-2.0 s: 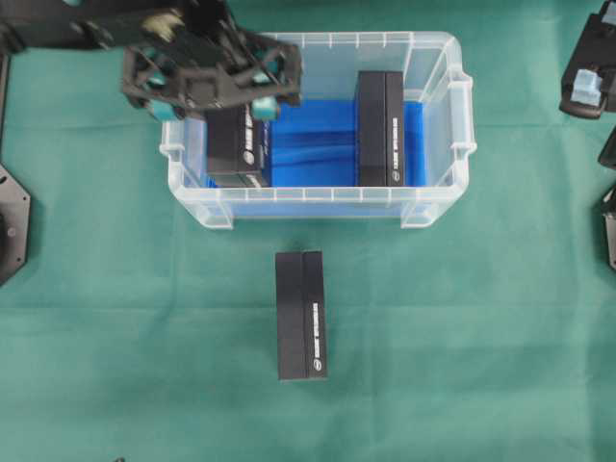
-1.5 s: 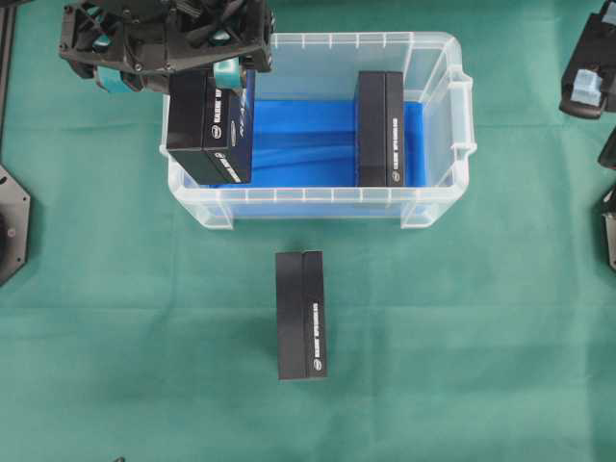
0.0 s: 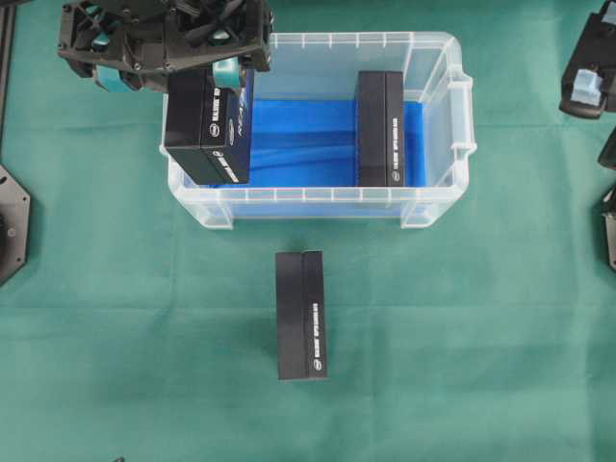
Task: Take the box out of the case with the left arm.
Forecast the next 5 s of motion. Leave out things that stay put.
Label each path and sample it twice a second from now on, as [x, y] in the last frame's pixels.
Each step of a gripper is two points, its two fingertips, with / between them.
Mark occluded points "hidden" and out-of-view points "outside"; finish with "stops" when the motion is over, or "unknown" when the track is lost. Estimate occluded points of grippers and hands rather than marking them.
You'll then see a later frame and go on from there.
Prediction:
black cardboard box: [209, 119] [211, 143] [213, 181] [202, 225] [191, 270] [186, 306] [200, 312] [207, 314] stops
robot's left gripper: [181, 73]/[233, 72] [180, 73]/[233, 71] [185, 141]/[238, 142] [166, 258]/[220, 258] [153, 308]/[208, 309] [158, 297]/[207, 299] [182, 310]/[224, 310] [184, 312]/[226, 312] [185, 316]/[251, 320] [184, 319]/[249, 321] [142, 292]/[214, 293]

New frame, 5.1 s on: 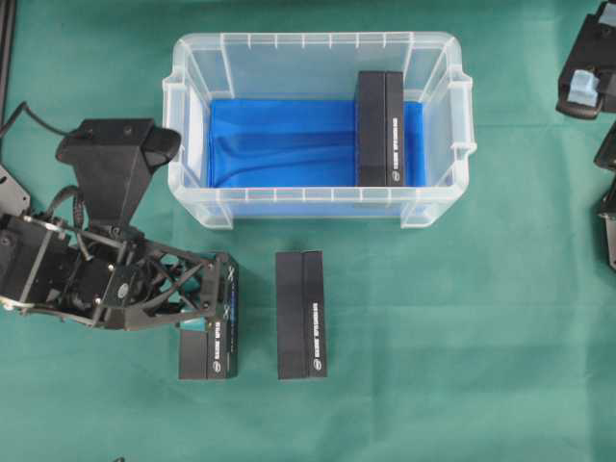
robot's left gripper: [144, 287]/[217, 291] [116, 281]/[188, 287] [55, 269]/[124, 277] [49, 186]/[119, 192] [35, 108]/[106, 110] [57, 108]/[127, 109] [157, 94]/[229, 97] [261, 92]/[334, 95] [324, 101]/[396, 105] [363, 108]/[435, 117] [360, 102]/[431, 110]

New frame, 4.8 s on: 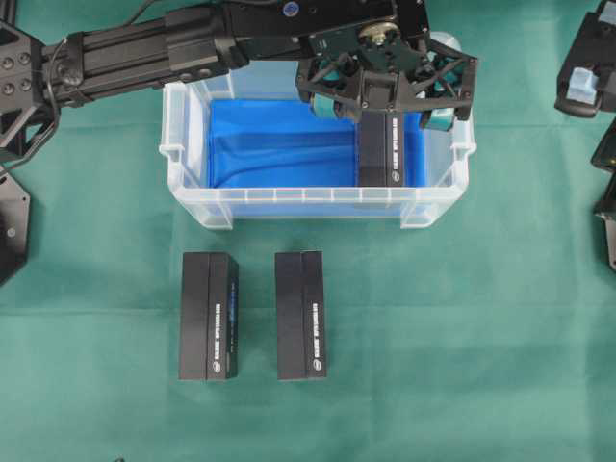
robot's left gripper: [358, 102]/[430, 110] [362, 102]/[433, 109] [362, 102]/[433, 110] [357, 106]/[426, 114] [350, 117]/[414, 124] [352, 110]/[415, 116] [352, 115]/[414, 121] [349, 122]/[409, 128] [361, 125]/[403, 127] [367, 124]/[408, 126] [363, 115]/[407, 117]

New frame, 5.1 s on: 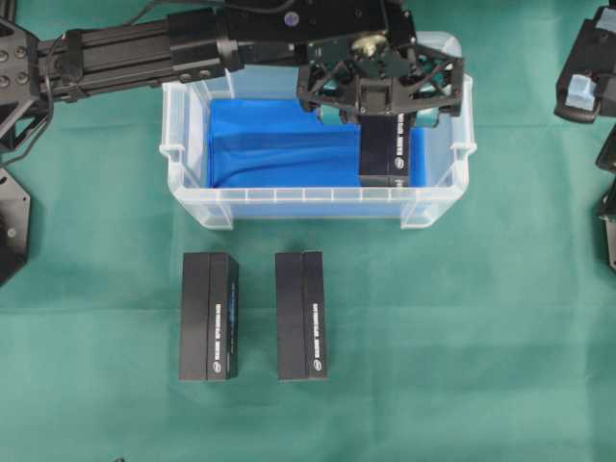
black cardboard box: [385, 126] [397, 119] [395, 119] [390, 119] [390, 119] [390, 119] [392, 123] [397, 173] [399, 269] [393, 309] [386, 297]
robot's left gripper: [369, 108]/[415, 109] [383, 91]/[434, 92] [380, 84]/[433, 86] [371, 85]/[424, 87] [371, 86]/[424, 88] [371, 86]/[424, 88] [371, 86]/[424, 88] [379, 136]/[433, 138] [377, 247]/[434, 248] [373, 275]/[430, 278] [374, 283]/[424, 286]

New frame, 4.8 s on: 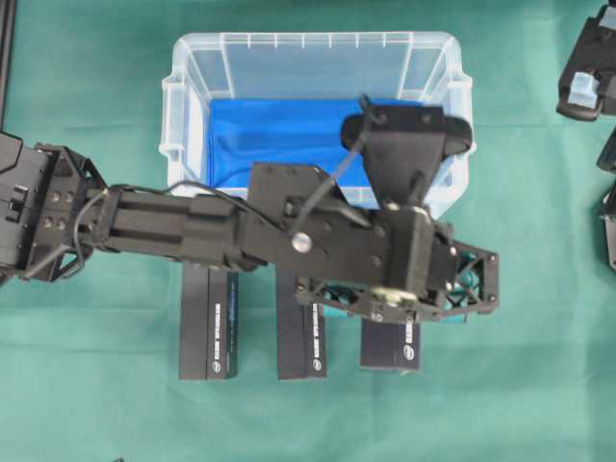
black cardboard box: [391, 297] [378, 296] [369, 297] [364, 302] [369, 308] stops
robot's left gripper: [368, 277]/[422, 280] [363, 286]/[409, 285] [352, 290]/[395, 288] [355, 292]/[397, 292] [338, 297]/[401, 298] [338, 297]/[401, 297] [352, 282]/[423, 287] [350, 268]/[426, 276] [295, 266]/[369, 275] [145, 247]/[218, 253] [28, 232]/[94, 239]

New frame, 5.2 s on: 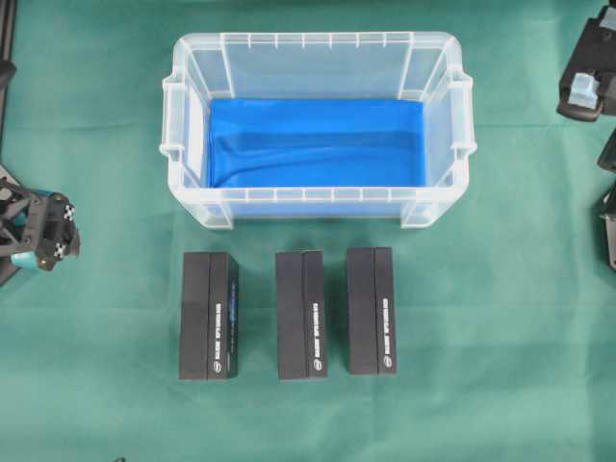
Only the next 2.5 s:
robot's left gripper: [16, 227]/[81, 234] [31, 188]/[97, 190] [43, 122]/[110, 123] stops

